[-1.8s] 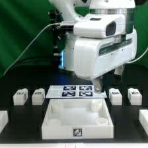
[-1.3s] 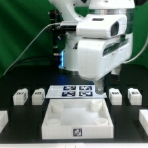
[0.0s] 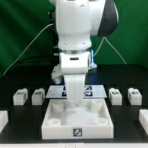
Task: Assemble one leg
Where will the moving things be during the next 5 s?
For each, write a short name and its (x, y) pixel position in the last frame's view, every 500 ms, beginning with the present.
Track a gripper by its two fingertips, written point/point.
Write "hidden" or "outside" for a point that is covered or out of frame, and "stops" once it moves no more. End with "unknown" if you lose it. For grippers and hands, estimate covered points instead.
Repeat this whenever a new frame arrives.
white square tabletop: (77, 118) (76, 120) (76, 120) (88, 122) (105, 126) (112, 129) stops
gripper: (77, 108)/(77, 95) (76, 106)/(76, 102) (76, 105)/(76, 102) (87, 106)/(87, 103) (102, 110)/(101, 107) (108, 113)/(107, 110) (108, 116)/(105, 105) (109, 114)/(107, 101) (111, 111)/(110, 98) (116, 107)/(124, 95) (122, 101)/(143, 93)

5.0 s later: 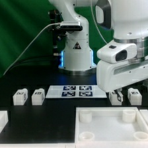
white table leg: (135, 96) (135, 96) (135, 96) (135, 96) (135, 96) (135, 96) (137, 96) (138, 96) (136, 90) (137, 78) (139, 61)
gripper: (122, 101)/(143, 93) (129, 96)/(147, 93) (128, 92)/(147, 92) (128, 94)/(147, 94) (127, 96)/(147, 96) (127, 98)/(147, 98) (132, 100)/(144, 100) (133, 100)/(143, 100) (131, 94)/(142, 92) (132, 80)/(145, 78) (134, 55)/(147, 53)

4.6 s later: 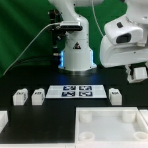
white table leg: (138, 75) (139, 57) (139, 71) (139, 84) (140, 96) (143, 108) (143, 114) (142, 118) (142, 118) (141, 118) (140, 118)
gripper: (133, 77)/(146, 75) (134, 50)/(147, 47) (132, 62)/(147, 59) (130, 73)/(147, 71) (132, 85)/(147, 83) (136, 97)/(147, 94) (136, 103)/(147, 100) (135, 109)/(147, 105) (133, 111)/(147, 108) (128, 113)/(147, 108) (128, 110)/(147, 105)

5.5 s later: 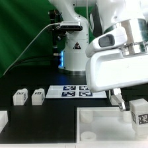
white table leg: (140, 118) (140, 118) (141, 118) (142, 117) (142, 118) (144, 118) (144, 119) (144, 120) (144, 120) stops
gripper: (128, 107)/(147, 102) (130, 111)/(147, 105) (131, 116)/(147, 108) (136, 114)/(147, 110) (133, 114)/(147, 113) (137, 111)/(147, 115) (141, 112)/(147, 119) (137, 110)/(147, 120) (134, 110)/(147, 119) (133, 112)/(147, 118) (132, 114)/(147, 118)

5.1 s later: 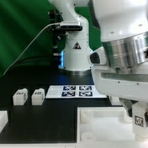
gripper: (132, 115)/(147, 118) (135, 114)/(144, 121) (132, 117)/(145, 120) (129, 120)/(147, 118) (127, 121)/(147, 117) (129, 118)/(145, 119) (134, 115)/(146, 121) (132, 113)/(147, 120) (129, 114)/(147, 117) (134, 116)/(147, 117) (136, 116)/(147, 118)

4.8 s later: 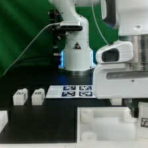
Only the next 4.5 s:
white table leg: (145, 121) (141, 122) (143, 122) (143, 122) (144, 122) (144, 123) (144, 122) (144, 123) stops
gripper: (138, 117)/(147, 116) (134, 116)/(146, 121) (133, 113)/(147, 123) (134, 115)/(147, 122) (135, 118)/(147, 121) (136, 120)/(147, 120) (137, 117)/(147, 123) (140, 117)/(147, 130) (136, 116)/(147, 129) (128, 120)/(147, 121)

